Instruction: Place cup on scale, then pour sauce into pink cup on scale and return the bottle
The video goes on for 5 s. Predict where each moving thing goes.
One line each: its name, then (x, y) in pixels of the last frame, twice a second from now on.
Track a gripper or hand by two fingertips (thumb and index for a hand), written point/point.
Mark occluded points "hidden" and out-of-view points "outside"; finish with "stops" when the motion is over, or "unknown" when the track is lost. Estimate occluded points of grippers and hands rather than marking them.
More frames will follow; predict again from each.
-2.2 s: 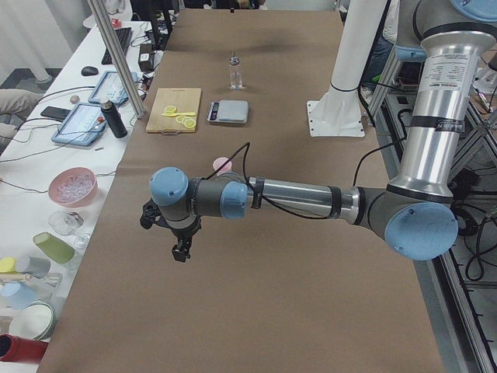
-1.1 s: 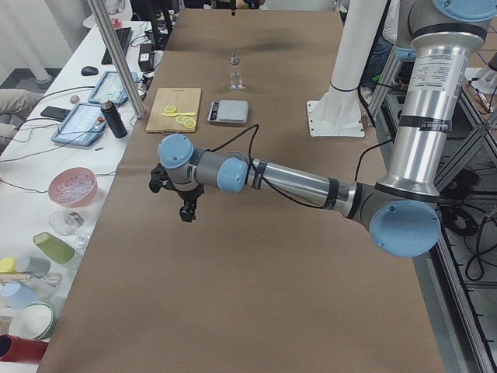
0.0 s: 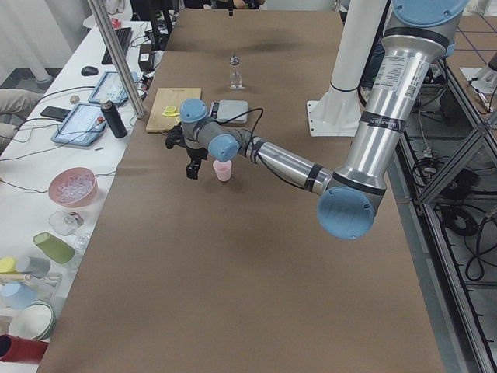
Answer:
pink plastic cup: (223, 169) (223, 169) (223, 169) (223, 169) (223, 169) (223, 169) (223, 169) (222, 155) (221, 138) (221, 122) (225, 104)
person's left hand: outside outside outside outside outside outside (26, 51)/(29, 56) (44, 45)/(47, 49) (61, 41)/(64, 45) (77, 37)/(81, 40) (84, 38)/(88, 41)
person's right hand: outside outside outside outside outside outside (36, 85)/(40, 89) (51, 79)/(57, 83) (70, 73)/(76, 76) (88, 67)/(96, 69) (92, 65)/(100, 68)
robot's left gripper: (195, 178)/(205, 161) (206, 178)/(214, 161) (212, 177)/(218, 160) (215, 176)/(220, 163) (218, 175)/(222, 165) (220, 177)/(223, 168) (221, 176)/(223, 170) (223, 173)/(223, 173) (219, 160)/(219, 160) (220, 128)/(220, 128) (228, 105)/(228, 104)
robot's right gripper: (232, 15)/(232, 8) (232, 15)/(232, 8) (230, 16)/(229, 9) (230, 21)/(230, 14) (230, 21)/(229, 14) stops

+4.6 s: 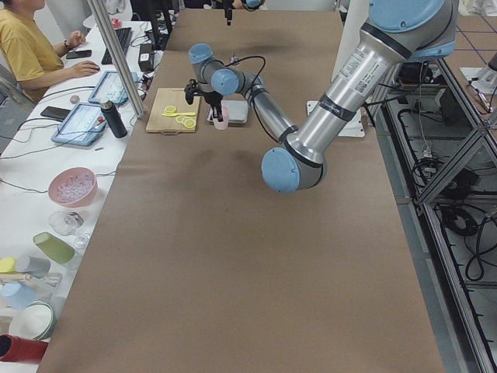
pink plastic cup: (221, 118) (227, 100) (229, 99) (230, 100) (232, 101) (232, 101) (232, 101) (232, 101) (232, 101) (232, 101) hidden
person's left hand: (81, 36)/(85, 39) (84, 39)/(89, 41) (85, 39)/(90, 41) (85, 39)/(90, 42) (85, 40)/(91, 42) (68, 22)/(71, 22) (49, 3)/(50, 0) (45, 6)/(46, 1) stops
robot's left gripper: (221, 122)/(221, 122) (229, 101)/(229, 101) (232, 96)/(232, 96) (231, 101)/(231, 101) (234, 104)/(234, 103) (234, 104)/(234, 103) (229, 107)/(228, 94) (217, 119)/(217, 103) (203, 131)/(207, 114) (199, 137)/(203, 120) (198, 140)/(203, 123)
robot's right gripper: (230, 25)/(228, 18) (231, 25)/(228, 18) (231, 25)/(229, 18) (231, 25)/(229, 18) (231, 25)/(229, 18) (231, 26)/(229, 19) (229, 25)/(226, 18) (233, 31)/(227, 25) (237, 30)/(231, 25) (241, 37)/(233, 32) (245, 52)/(236, 44)

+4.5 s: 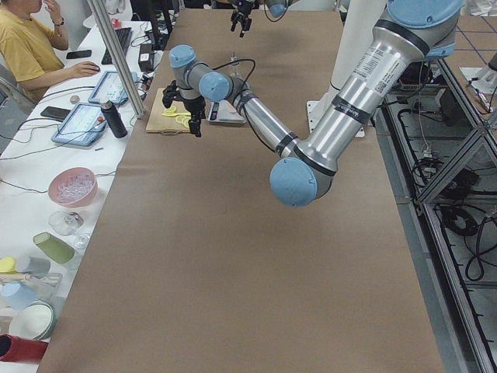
person's left hand: (47, 9)/(44, 1) (45, 7)/(43, 1) (44, 6)/(42, 0) (43, 4)/(40, 0) (54, 6)/(53, 2) (62, 11)/(63, 6) (65, 16)/(68, 12) (73, 24)/(77, 21) (82, 32)/(87, 31) (92, 36)/(97, 37) (102, 32)/(110, 33)
robot's right gripper: (241, 36)/(233, 31) (244, 51)/(235, 43) (253, 56)/(244, 49) (254, 61)/(245, 53) (251, 63)/(241, 54) (251, 65)/(241, 57) (247, 70)/(238, 62) (246, 73)/(238, 64) stops

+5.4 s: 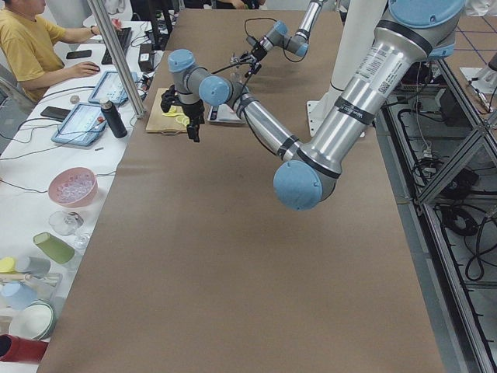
robot's right gripper: (244, 77)/(237, 68) (244, 78)/(236, 70) (243, 78)/(235, 70) (243, 78)/(235, 70) (241, 80)/(234, 72) (240, 81)/(232, 73) (238, 81)/(231, 72) (236, 81)/(231, 75) (236, 81)/(231, 75) (235, 81)/(230, 74) (234, 76)/(229, 69)

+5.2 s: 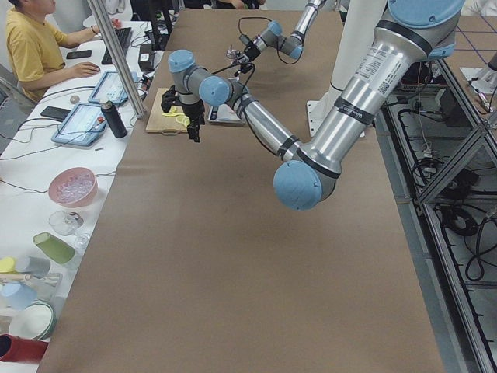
clear glass sauce bottle with metal spout: (235, 64) (234, 60) (233, 56) (232, 52) (231, 53) (229, 54) (228, 58) (227, 64) (227, 67) stops
robot's left gripper: (198, 142)/(202, 126) (197, 146)/(203, 129) (193, 161)/(202, 145) (190, 188)/(203, 170) (188, 201)/(204, 183) (190, 205)/(205, 186) (191, 210)/(207, 192) (188, 227)/(206, 209) (186, 236)/(205, 218) stops
robot's right gripper: (234, 74)/(229, 67) (235, 67)/(230, 58) (237, 63)/(231, 53) (233, 60)/(226, 49) (233, 58)/(226, 47) (232, 57)/(226, 46) (229, 61)/(222, 51) (229, 65)/(222, 55) (229, 66)/(222, 56) (230, 66)/(223, 56) (232, 64)/(226, 55)

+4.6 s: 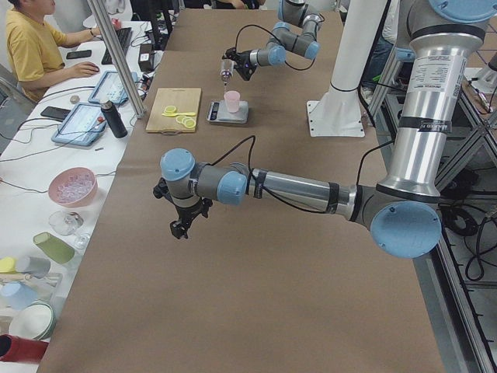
clear glass sauce bottle with metal spout: (227, 70) (229, 67) (232, 64) (233, 60) (233, 57) stops
robot's left gripper: (186, 236)/(204, 217) (186, 235)/(204, 216) (184, 234)/(203, 215) (181, 232)/(199, 213) (179, 228)/(198, 209) (177, 222)/(197, 203) (175, 217)/(196, 199) (174, 212)/(195, 195) (172, 208)/(193, 191) stops
robot's right gripper: (230, 66)/(223, 57) (233, 63)/(227, 54) (235, 63)/(228, 52) (234, 64)/(227, 52) (236, 62)/(230, 51) (237, 63)/(231, 52) (237, 62)/(232, 53) (237, 65)/(232, 58) (238, 62)/(234, 55) (237, 62)/(233, 56) (237, 66)/(233, 60)

